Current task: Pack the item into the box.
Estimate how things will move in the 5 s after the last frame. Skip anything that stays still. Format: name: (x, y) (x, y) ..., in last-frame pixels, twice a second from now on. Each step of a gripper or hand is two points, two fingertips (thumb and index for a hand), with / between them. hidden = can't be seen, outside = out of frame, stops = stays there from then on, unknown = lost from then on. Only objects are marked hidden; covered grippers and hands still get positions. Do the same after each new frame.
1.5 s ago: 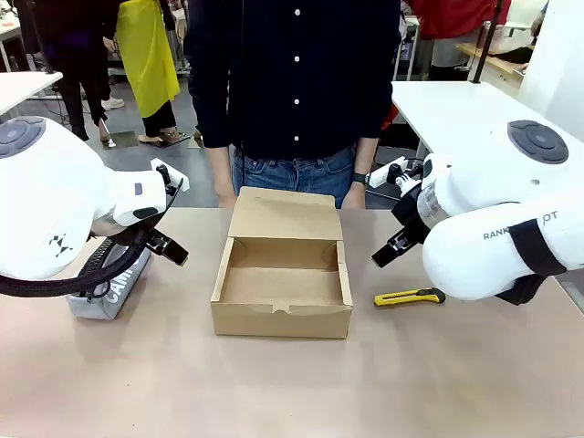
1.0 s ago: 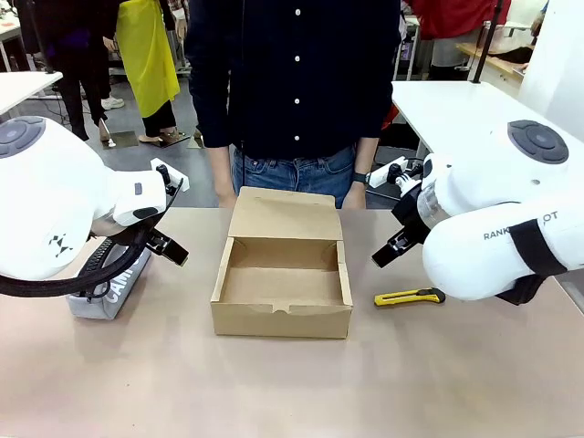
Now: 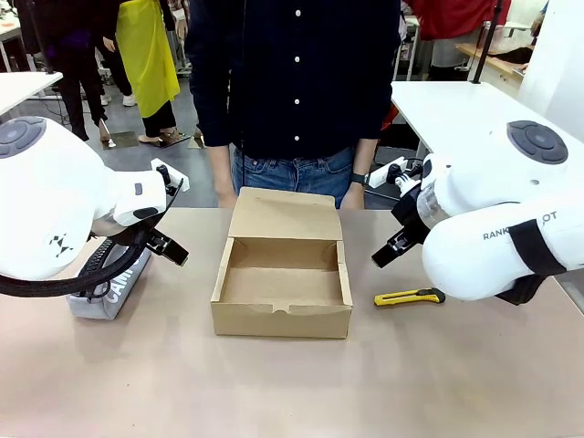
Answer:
hand on the right: (340, 215)/(346, 228) (341, 215)/(346, 228) (341, 215)/(346, 228) (341, 215)/(347, 228) (349, 208)/(358, 222) (408, 211)/(435, 229) (429, 219)/(465, 240) (433, 220)/(468, 242) stops
robot's left gripper: (184, 263)/(152, 242) (171, 252)/(137, 238) (40, 177)/(31, 190) outside outside outside stops
robot's right gripper: (405, 240)/(375, 261) (426, 228)/(397, 251) (536, 210)/(510, 202) outside outside outside outside outside outside (577, 234)/(555, 228) (543, 232)/(525, 251)

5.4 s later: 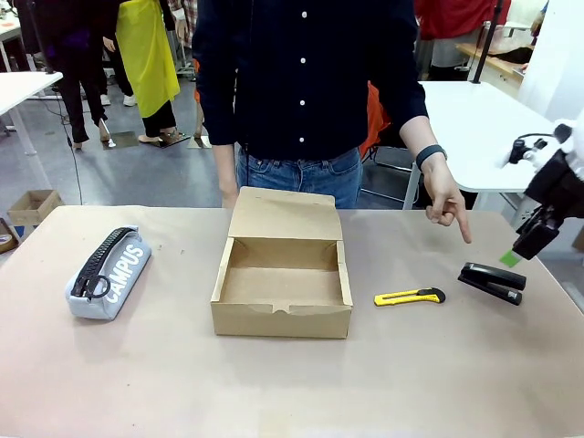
hand on the right: (433, 221)/(469, 243) (433, 221)/(468, 242) (432, 221)/(467, 242) (431, 221)/(465, 242) (429, 221)/(464, 242) (428, 222)/(462, 243) (427, 222)/(461, 244) (427, 223)/(461, 245) (423, 222)/(457, 244) (421, 220)/(455, 241) (419, 219)/(452, 240)
robot's right gripper: (522, 237)/(505, 262) (528, 232)/(511, 254) (524, 239)/(512, 263) (526, 227)/(522, 253) (523, 229)/(515, 253) (514, 250)/(503, 272) (501, 258)/(488, 280) (499, 256)/(486, 277) (493, 261)/(482, 280) (502, 247)/(493, 269) (517, 236)/(506, 260)

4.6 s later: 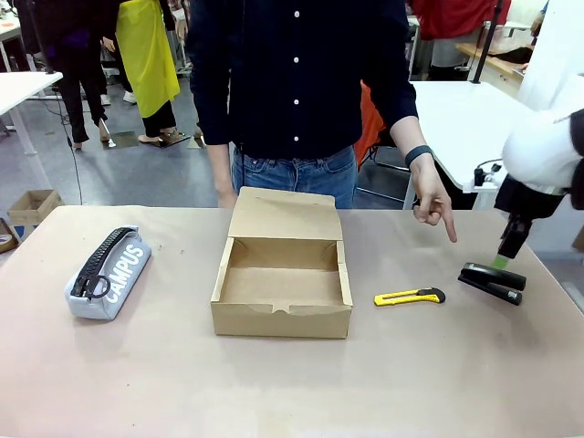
black stapler: (493, 283) (493, 283) (493, 283) (493, 283) (492, 285) (494, 282) (503, 259) (509, 246) (458, 239) (348, 239) (294, 268)
hand on the left: (237, 212)/(230, 224) (237, 212)/(229, 224) (236, 212)/(229, 225) (234, 213)/(227, 226) (228, 213)/(220, 226) (221, 213)/(213, 228) (210, 216)/(203, 230) (206, 217)/(199, 231) (213, 215)/(206, 228) (227, 213)/(220, 226) (242, 211)/(235, 223)
hand on the right: (421, 220)/(454, 241) (418, 219)/(452, 240) (416, 218)/(449, 239) (407, 213)/(438, 233) (372, 194)/(390, 209) (343, 183)/(351, 194) (337, 203)/(342, 214) (334, 214)/(339, 226) (334, 214)/(339, 226) (338, 214)/(343, 227) (350, 214)/(356, 227)
robot's right gripper: (510, 240)/(500, 263) (514, 241)/(503, 264) (499, 266)/(489, 288) (493, 276)/(487, 289) (491, 280)/(488, 287) (492, 280)/(488, 288) (500, 251)/(497, 259) (507, 240)/(505, 249) (478, 224)/(477, 236) (324, 236)/(324, 248) (289, 262)/(287, 273)

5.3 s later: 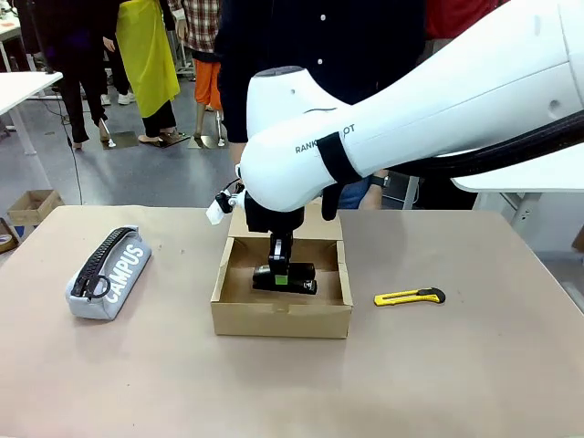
black stapler: (285, 278) (284, 289) (282, 296) stops
hand on the left: (250, 209)/(243, 222) (245, 209)/(238, 222) (241, 210)/(234, 222) (239, 211)/(231, 224) (240, 213)/(232, 226) (241, 214)/(234, 226) (250, 182)/(244, 200) (260, 143)/(255, 166) (270, 104)/(266, 133) (269, 156)/(258, 186) (276, 224)/(257, 249)
hand on the right: (359, 214)/(365, 227) (351, 214)/(357, 227) (345, 214)/(351, 227) (342, 214)/(347, 227) (343, 214)/(348, 228) (346, 215)/(351, 229) (346, 188)/(351, 204) (346, 155)/(350, 174) (345, 121)/(349, 143) (322, 164)/(333, 191) (298, 224)/(313, 251)
robot's right gripper: (284, 271)/(281, 281) (285, 270)/(281, 289) (284, 266)/(280, 289) (287, 255)/(282, 287) (371, 226)/(361, 248) (517, 268)/(512, 255) (552, 262)/(553, 226) (545, 266)/(545, 233) stops

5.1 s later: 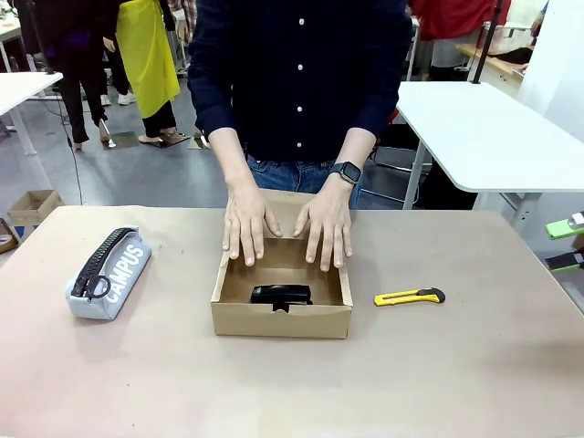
cardboard box with hinged lid: (283, 266) (283, 266) (283, 266) (283, 266) (283, 266) (283, 266) (283, 266) (283, 266) (283, 266) (283, 259) (283, 247)
hand on the left: (280, 235)/(260, 257) (279, 233)/(260, 255) (278, 223)/(260, 244) (238, 192)/(233, 204) (230, 209)/(224, 223) (217, 216)/(211, 228) (214, 217)/(207, 230) (223, 215)/(217, 228) (235, 213)/(228, 226) (246, 210)/(238, 224) (247, 210)/(239, 224)
hand on the right: (295, 235)/(309, 261) (294, 234)/(307, 260) (291, 224)/(303, 248) (335, 194)/(339, 207) (330, 211)/(335, 224) (324, 212)/(329, 224) (323, 213)/(327, 226) (330, 213)/(335, 226) (343, 213)/(348, 226) (357, 213)/(363, 227) (360, 214)/(365, 227)
robot's left gripper: outside outside (57, 191)/(67, 228) (156, 210)/(153, 243) (166, 208)/(163, 242) (176, 205)/(174, 241) (209, 194)/(205, 227) (231, 195)/(224, 227) (247, 202)/(239, 232) (254, 199)/(248, 229) (254, 198)/(248, 223)
robot's right gripper: (547, 266)/(547, 233) (545, 266)/(544, 233) (453, 238)/(441, 205) (391, 232)/(381, 195) (384, 230)/(373, 193) (369, 246)/(358, 211) (346, 241)/(336, 210) (335, 239)/(324, 208) (330, 235)/(321, 205) (327, 222)/(320, 191) (329, 218)/(323, 191)

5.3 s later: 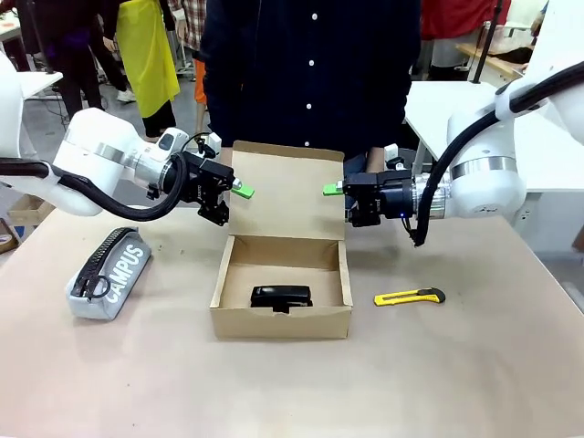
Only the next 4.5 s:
cardboard box with hinged lid: (283, 245) (283, 245) (283, 244) (283, 245) (283, 255) (283, 266) (283, 274) (282, 286) stops
robot's left gripper: (255, 198)/(250, 223) (255, 198)/(250, 223) (255, 193)/(251, 215) (254, 193)/(253, 206) (245, 214)/(251, 214) (241, 225)/(248, 222) (233, 225)/(241, 222) (180, 237)/(189, 230) (187, 228)/(196, 216) (246, 261)/(247, 241)
robot's right gripper: (329, 217)/(323, 191) (329, 218)/(323, 192) (327, 212)/(321, 191) (332, 204)/(327, 191) (330, 204)/(325, 198) (327, 213)/(323, 210) (341, 220)/(339, 218) (384, 223)/(387, 220) (360, 226)/(361, 234) (326, 236)/(323, 253)

